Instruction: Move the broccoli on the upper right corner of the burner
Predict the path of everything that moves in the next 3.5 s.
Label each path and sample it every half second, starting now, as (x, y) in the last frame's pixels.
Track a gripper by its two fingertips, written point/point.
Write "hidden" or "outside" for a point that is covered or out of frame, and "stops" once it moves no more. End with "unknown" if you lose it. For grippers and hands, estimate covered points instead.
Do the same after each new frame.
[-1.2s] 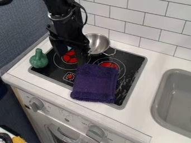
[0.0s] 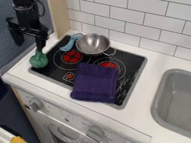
green toy broccoli: (39, 59) (39, 59) (40, 60) (49, 57) (90, 38) (131, 50) (133, 57) (132, 59)
black robot gripper: (19, 45)/(40, 51) (26, 51)/(46, 56) (31, 54)/(46, 57) (44, 51)/(51, 53) (84, 30)/(92, 33) (126, 44)/(134, 46) (129, 51)/(136, 55) (123, 50)/(136, 57)

